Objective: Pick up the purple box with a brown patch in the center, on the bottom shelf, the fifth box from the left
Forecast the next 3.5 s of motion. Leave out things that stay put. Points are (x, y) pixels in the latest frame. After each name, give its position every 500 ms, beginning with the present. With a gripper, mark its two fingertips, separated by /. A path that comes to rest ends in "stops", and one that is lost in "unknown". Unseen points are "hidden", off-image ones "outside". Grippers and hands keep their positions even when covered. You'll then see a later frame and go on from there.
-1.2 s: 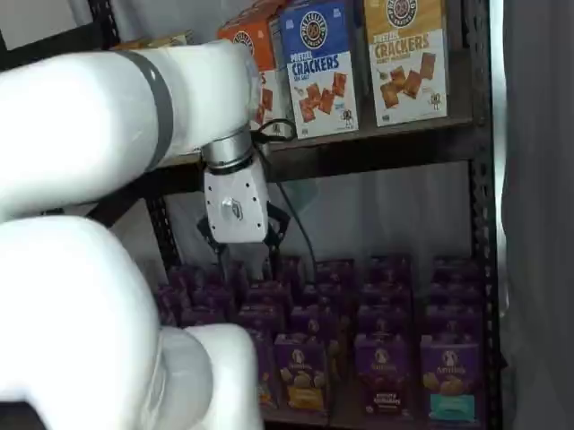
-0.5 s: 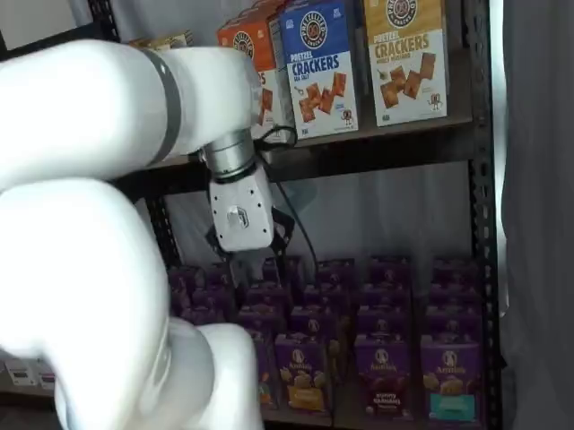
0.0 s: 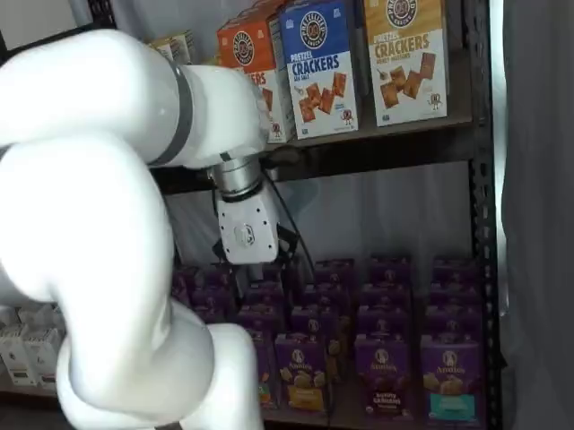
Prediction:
gripper: (245, 289)/(286, 286) (253, 311)/(293, 310) (263, 324)/(302, 324) (278, 329)/(315, 328) (292, 335)/(328, 334) (304, 342)/(340, 340) (313, 343)/(348, 342) (324, 339)/(359, 338)

